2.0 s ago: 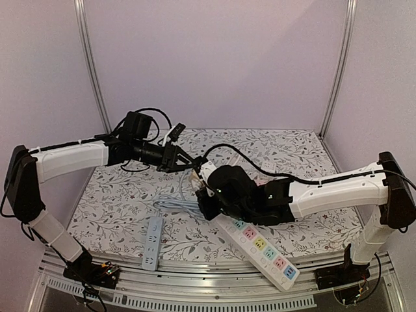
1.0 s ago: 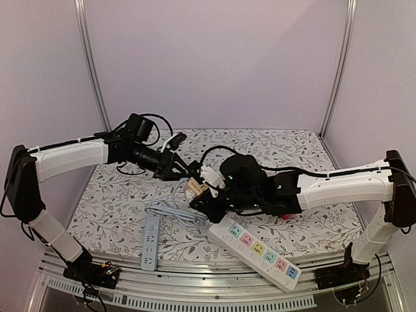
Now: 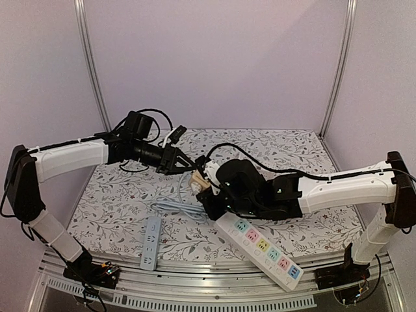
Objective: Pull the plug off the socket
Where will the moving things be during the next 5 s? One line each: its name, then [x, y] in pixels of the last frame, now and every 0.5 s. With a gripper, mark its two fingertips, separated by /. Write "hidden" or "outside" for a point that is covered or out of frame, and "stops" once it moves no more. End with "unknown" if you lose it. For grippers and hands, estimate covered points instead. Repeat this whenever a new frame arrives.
beige cube socket: [201, 182] [197, 187] [199, 184] [197, 197] [197, 199] [197, 199] [197, 199] [198, 198] stops
blue-grey power strip: [151, 243] [150, 243] [150, 243] [146, 244] [141, 241] [133, 220] [130, 211] stops
white power strip with coloured sockets: [259, 250] [255, 252] [257, 250] [250, 255] stops
robot's left gripper: [192, 169]/[195, 167] [189, 174]/[192, 172] [188, 171]/[191, 170] [179, 172]/[184, 171] [147, 149]/[153, 147] [116, 132]/[122, 129] [124, 147]/[130, 144] [119, 161]/[136, 153] [111, 128]/[133, 122] [157, 191]/[178, 187] [184, 212]/[198, 203]
robot's right gripper: [198, 196]/[200, 195] [190, 205]/[192, 203] [196, 200]/[198, 198] [188, 194]/[206, 184] [206, 180]/[230, 174] [212, 182]/[231, 180] [212, 184]/[221, 184] [218, 185]/[220, 185] [223, 183]/[226, 183] [225, 180]/[245, 179] [233, 175]/[253, 174]

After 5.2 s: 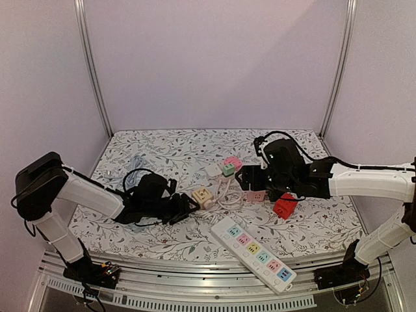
beige cube socket: [202, 197] [202, 197] [202, 195] [202, 193] [200, 193] [202, 192] [202, 193] [201, 194] [201, 193] [204, 192] [209, 191]
white power strip with coloured sockets: [253, 254] [253, 254] [251, 254] [247, 253] [243, 252] [243, 253] [245, 253] [245, 254] [246, 254] [249, 254] [252, 253]
robot's left gripper: [189, 214]/[200, 207] [193, 215]/[201, 210] [197, 210]/[199, 208] [192, 203]/[194, 203] [189, 202]/[191, 202] [189, 203]/[192, 203] [191, 203]/[194, 203] [191, 205]/[194, 205] [192, 205]/[194, 206] [196, 204]/[198, 204] [200, 201]/[202, 201]
robot's right gripper: [236, 176]/[256, 174] [237, 175]/[258, 173] [236, 177]/[258, 175] [226, 171]/[249, 170] [199, 189]/[223, 180] [193, 201]/[214, 190] [196, 201]/[216, 192] [195, 202]/[213, 193] [197, 201]/[213, 193] [201, 205]/[216, 195] [203, 202]/[219, 193]

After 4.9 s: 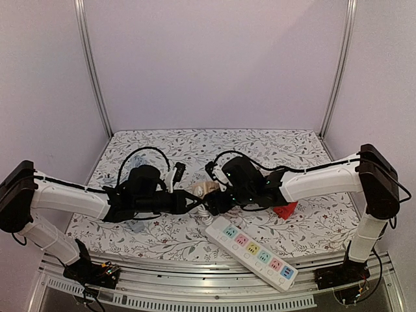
beige cube socket: [209, 191] [211, 191] [211, 184] [213, 182] [214, 181] [215, 182] [213, 184] [209, 184] [205, 181] [201, 179] [201, 181]
white power strip with coloured sockets: [252, 253] [255, 253] [257, 252] [257, 251] [256, 250] [256, 251] [257, 252] [254, 253] [249, 252] [242, 251] [244, 253]
robot's left gripper: [199, 201]/[201, 201] [202, 201]/[203, 201] [205, 198]/[206, 198] [204, 194]/[206, 194] [204, 193]/[205, 193] [202, 193]/[204, 193] [202, 196]/[203, 195] [197, 196]/[198, 196] [190, 193]/[191, 193] [184, 188]/[185, 188] [187, 194]/[188, 193]
robot's right gripper: [203, 203]/[219, 194] [203, 202]/[216, 193] [207, 197]/[219, 188] [209, 193]/[222, 183] [209, 192]/[223, 182] [207, 193]/[221, 187] [206, 196]/[220, 188] [203, 197]/[217, 186] [197, 193]/[211, 185] [190, 190]/[205, 185] [194, 195]/[210, 187]

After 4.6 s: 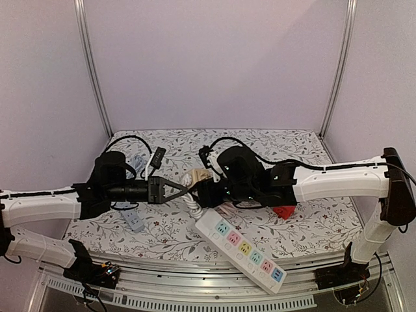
robot's left gripper: [185, 189]/[186, 189] [187, 195]/[188, 194] [187, 192]/[188, 191] [185, 191]/[186, 190] [183, 190]/[184, 190] [181, 190]/[182, 189] [172, 191]/[181, 185] [181, 189]/[187, 186] [186, 194]/[192, 190] [190, 192]/[193, 191] [185, 195]/[188, 194]
robot's right gripper: [191, 191]/[206, 185] [195, 195]/[210, 186] [196, 192]/[211, 182] [193, 192]/[209, 187] [191, 192]/[207, 188] [190, 192]/[206, 184] [195, 194]/[210, 185] [192, 198]/[207, 188] stops

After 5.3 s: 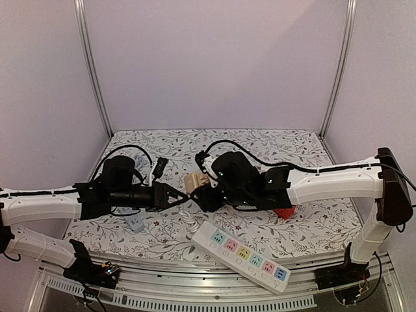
beige cube socket: [197, 183] [208, 173] [223, 164] [232, 158] [231, 157] [228, 157] [218, 170] [203, 195] [194, 212] [195, 225] [198, 227]
white power strip with coloured sockets: [241, 257] [245, 255] [229, 246] [186, 222] [171, 213] [165, 208] [164, 207] stops
robot's left gripper: [184, 200]/[187, 198] [190, 194]/[193, 193] [189, 192]/[193, 191] [151, 148]/[154, 145] [130, 141]/[133, 138] [128, 163]/[140, 155] [115, 151]/[133, 142] [139, 172]/[159, 166] [149, 189]/[167, 183] [164, 193]/[182, 195] [184, 212]/[203, 222]
robot's right gripper: [191, 197]/[206, 189] [202, 187]/[218, 181] [213, 178]/[229, 175] [225, 166]/[242, 163] [226, 170]/[243, 166] [223, 169]/[239, 165] [213, 178]/[229, 173] [198, 213]/[212, 205] [190, 219]/[204, 211] [191, 214]/[215, 202] [218, 192]/[243, 186]

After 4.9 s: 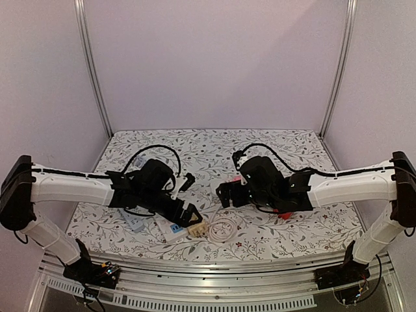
beige cube socket: [198, 227] [198, 226] [197, 220] [191, 203] [185, 187] [184, 188] [183, 196] [182, 198] [179, 198] [178, 197] [177, 194]
robot's left gripper: [183, 211]/[201, 220] [187, 212]/[205, 220] [188, 214]/[200, 220] [179, 192]/[192, 198] [180, 181]/[188, 183] [181, 182]/[186, 183] [181, 191]/[186, 192] [180, 191]/[185, 192] [178, 193]/[184, 194] [177, 192]/[183, 194] [175, 189]/[182, 189]
robot's right gripper: [217, 192]/[242, 185] [220, 194]/[245, 188] [220, 193]/[246, 187] [217, 188]/[242, 180] [208, 204]/[230, 187] [210, 206]/[228, 179] [203, 216]/[212, 182] [195, 221]/[199, 194] [194, 222]/[195, 203] [192, 213]/[193, 205] [191, 208]/[191, 206]

